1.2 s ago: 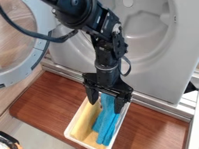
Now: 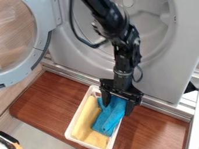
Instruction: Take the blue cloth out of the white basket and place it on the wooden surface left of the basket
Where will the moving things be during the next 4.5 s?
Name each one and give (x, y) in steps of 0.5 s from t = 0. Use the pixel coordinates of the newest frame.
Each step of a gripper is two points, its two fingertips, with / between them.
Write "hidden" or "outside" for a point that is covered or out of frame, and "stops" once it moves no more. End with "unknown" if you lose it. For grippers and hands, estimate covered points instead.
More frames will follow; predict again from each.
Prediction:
blue cloth: (110, 116) (108, 118) (110, 120) (112, 119) (112, 117) (110, 112) (90, 100) (57, 90) (55, 93) (58, 98)
white basket: (97, 119) (94, 120) (99, 121) (102, 122) (104, 122) stops
yellow cloth: (92, 125) (89, 125) (93, 126) (97, 127) (99, 128) stops
black robot gripper: (106, 107)/(127, 116) (111, 112)/(125, 120) (111, 113)/(129, 122) (111, 111)/(129, 119) (112, 106)/(128, 115) (110, 99)/(121, 106) (90, 85)/(97, 89) (56, 75)/(63, 79) (53, 81)/(62, 86) (56, 88)/(68, 93)

